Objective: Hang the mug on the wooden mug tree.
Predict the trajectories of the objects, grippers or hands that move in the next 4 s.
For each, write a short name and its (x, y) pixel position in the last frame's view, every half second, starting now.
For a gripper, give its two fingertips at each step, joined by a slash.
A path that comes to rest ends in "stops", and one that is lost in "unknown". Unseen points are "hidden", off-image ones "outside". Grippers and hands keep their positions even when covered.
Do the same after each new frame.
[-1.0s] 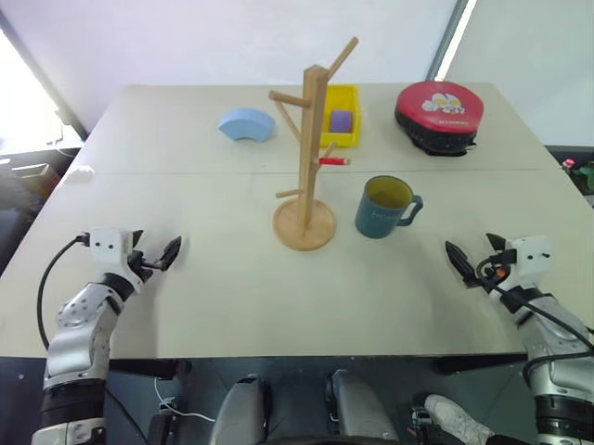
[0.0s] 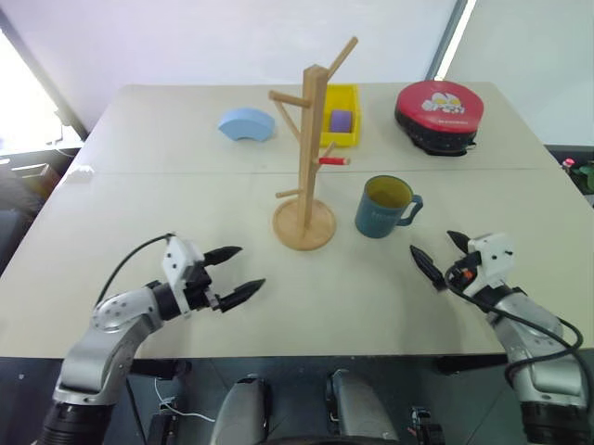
teal mug with yellow interior: (386, 207) (386, 211) (386, 216) (383, 227) (342, 205) (337, 188) (325, 190) (325, 197) (327, 197)
left gripper: (242, 248)/(265, 279) (263, 246)/(285, 281) (270, 244)/(292, 281) (271, 244)/(293, 280) (254, 235)/(277, 269) (239, 221)/(264, 251) (227, 204)/(253, 235) (227, 199)/(254, 229) (178, 217)/(213, 228)
right gripper: (410, 245)/(447, 231) (406, 228)/(435, 217) (406, 224)/(425, 215) (403, 223)/(413, 214) (360, 170)/(365, 160) (354, 158)/(359, 148) (340, 160)/(347, 146) (338, 167)/(354, 128) (397, 194)/(422, 175)

